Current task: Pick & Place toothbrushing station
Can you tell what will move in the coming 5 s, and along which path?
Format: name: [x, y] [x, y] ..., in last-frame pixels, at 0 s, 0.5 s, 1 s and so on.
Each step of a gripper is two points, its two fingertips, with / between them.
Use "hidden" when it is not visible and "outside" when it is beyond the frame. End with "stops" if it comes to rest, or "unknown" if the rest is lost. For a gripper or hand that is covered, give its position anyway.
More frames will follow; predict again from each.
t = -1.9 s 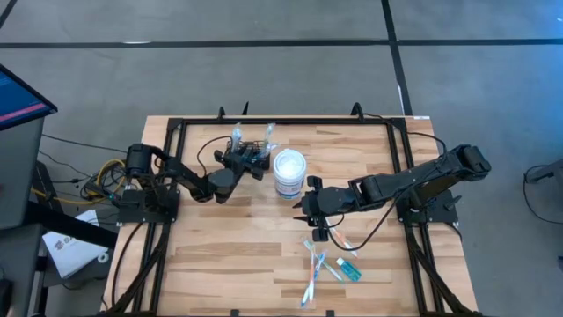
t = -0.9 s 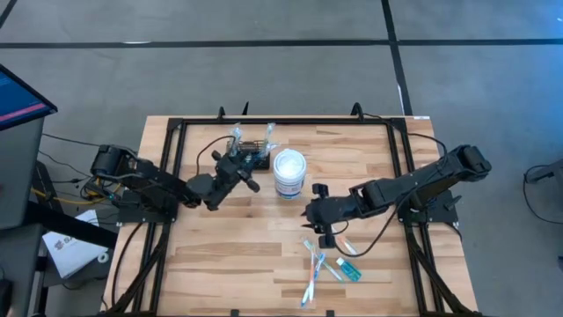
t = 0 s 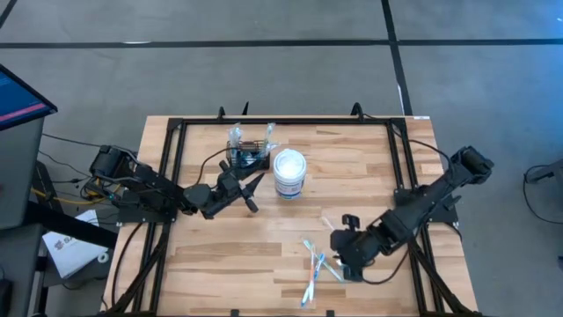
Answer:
wrapped orange toothbrush: [340, 237] [340, 237] [340, 237] [340, 237] [340, 237] [340, 237] [338, 237] [335, 235] [333, 233] [323, 229] [310, 225]
robot's left gripper: [260, 168]/[264, 173] [261, 171]/[265, 177] [261, 181]/[265, 186] [261, 183]/[264, 189] [261, 184]/[264, 190] [262, 184]/[265, 190] [262, 184]/[265, 190] [262, 184]/[265, 190] [262, 184]/[265, 190] [262, 184]/[265, 190] [269, 193]/[270, 200]
robot's right gripper: [334, 257]/[334, 249] [345, 272]/[346, 265] [349, 279]/[352, 272] [349, 266]/[353, 260] [351, 251]/[355, 245] [350, 249]/[354, 243] [349, 251]/[353, 245] [349, 251]/[350, 249] [347, 244]/[347, 244] [336, 237]/[337, 237] [319, 233]/[319, 233]

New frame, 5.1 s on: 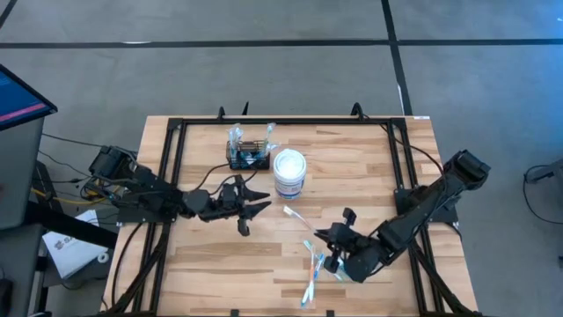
wrapped orange toothbrush: [307, 224] [294, 219] [287, 216] [284, 214] [282, 212] [274, 206] [263, 197] [251, 188] [241, 170] [235, 157] [232, 152]
robot's left gripper: [270, 195]/[271, 202] [271, 200]/[270, 207] [274, 205]/[272, 213] [275, 203]/[274, 211] [275, 203]/[274, 208] [275, 205]/[275, 205] [270, 203]/[270, 203] [248, 184]/[248, 184] [235, 161]/[235, 161] [229, 148]/[230, 148] [227, 142]/[227, 142]
robot's right gripper: [315, 232]/[315, 232] [302, 227]/[302, 226] [294, 222]/[294, 222] [290, 219]/[290, 219] stops

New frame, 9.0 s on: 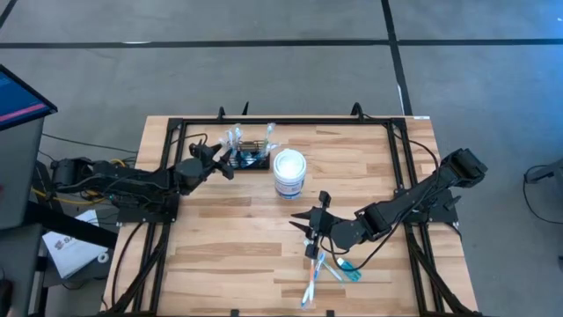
wrapped orange toothbrush: [312, 273] [312, 273] [312, 273] [312, 273] [312, 273] [312, 273] [312, 273] [311, 273] [306, 269] [302, 266] [302, 265]
robot's left gripper: [224, 143]/[232, 149] [221, 140]/[231, 147] [219, 143]/[227, 151] [226, 163]/[231, 173] [228, 171]/[233, 181] stops
robot's right gripper: [290, 222]/[291, 216] [290, 222]/[292, 217] [292, 230]/[293, 225] [312, 247]/[313, 242] [316, 254]/[318, 250] [314, 267]/[315, 263] [314, 268]/[315, 264] [313, 268]/[315, 261] [307, 264]/[311, 256] [303, 253]/[306, 248] [302, 247]/[302, 247]

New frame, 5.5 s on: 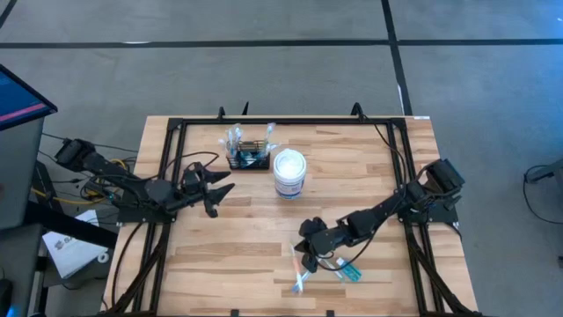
wrapped orange toothbrush: [296, 266] [289, 263] [289, 263] [289, 262] [289, 262] [289, 262] [289, 262] [286, 261] [283, 260] [281, 258] [282, 243]
wrapped blue toothbrush: [311, 270] [309, 268] [309, 268] [309, 268] [309, 268] [309, 268] [309, 268] [310, 265] [310, 262] stops
robot's left gripper: [231, 173]/[235, 184] [246, 205]/[245, 214] [261, 224]/[261, 232] stops
robot's right gripper: [294, 248]/[294, 248] [286, 247]/[286, 247] [286, 246]/[286, 246] [291, 257]/[292, 255] [293, 272]/[295, 264] [291, 279]/[294, 269] [292, 276]/[295, 267] [294, 270]/[294, 269] [292, 268]/[292, 267] [293, 262]/[293, 261] [297, 250]/[297, 249]

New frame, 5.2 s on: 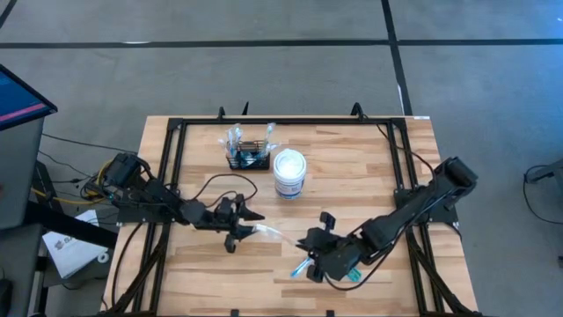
wrapped orange toothbrush: [283, 237] [279, 233] [274, 229] [270, 227] [266, 226] [259, 216] [248, 195] [244, 178] [248, 162] [251, 153] [254, 145]
robot's left gripper: [264, 220]/[263, 229] [269, 221]/[266, 232] [271, 223]/[268, 235] [268, 223]/[266, 231] [268, 226]/[267, 227] [249, 211]/[249, 212] [245, 187]/[245, 188] [241, 173]/[241, 173] [247, 154]/[247, 154] [251, 143]/[251, 143] [251, 135]/[252, 136]
robot's right gripper: [297, 244]/[297, 243] [288, 235]/[288, 234] [285, 233]/[285, 232] [284, 233]/[284, 232] [284, 235]/[285, 230] [284, 233]/[286, 227] [284, 235]/[285, 229] [284, 241]/[286, 235] stops

